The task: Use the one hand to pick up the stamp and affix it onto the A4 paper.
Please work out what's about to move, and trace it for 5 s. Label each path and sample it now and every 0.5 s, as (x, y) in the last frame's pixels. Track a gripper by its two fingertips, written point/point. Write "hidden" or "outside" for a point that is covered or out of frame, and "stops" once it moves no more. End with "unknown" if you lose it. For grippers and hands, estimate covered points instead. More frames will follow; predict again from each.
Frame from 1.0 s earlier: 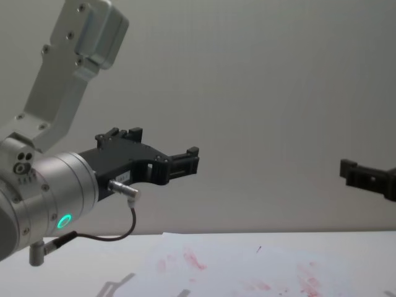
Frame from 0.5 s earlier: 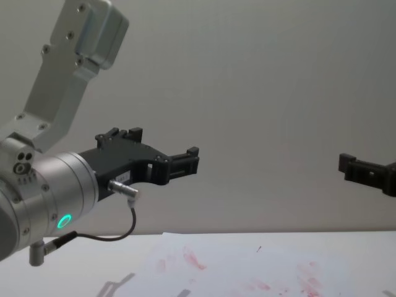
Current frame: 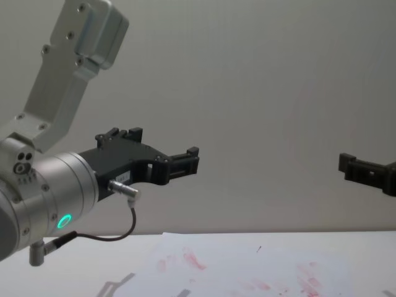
wooden block stamp: hidden hidden hidden hidden hidden hidden hidden hidden (380, 264) (320, 230) (297, 260)
right gripper: (343, 162)/(395, 146) (364, 173)/(395, 157) outside outside outside outside outside outside outside (313, 228)/(329, 220) (289, 257)/(305, 249)

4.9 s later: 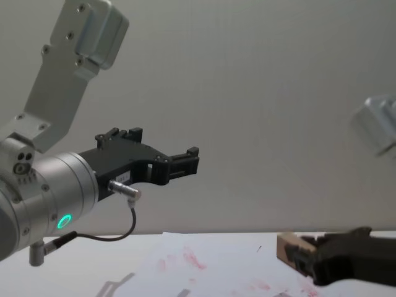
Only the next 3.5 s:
wooden block stamp: (297, 254) (296, 285) (298, 294) (306, 252) (313, 210) hidden hidden hidden
right gripper: (289, 251)/(305, 243) (288, 284)/(303, 275) (290, 296)/(306, 289) (299, 253)/(316, 246) (308, 209)/(326, 204) outside outside outside

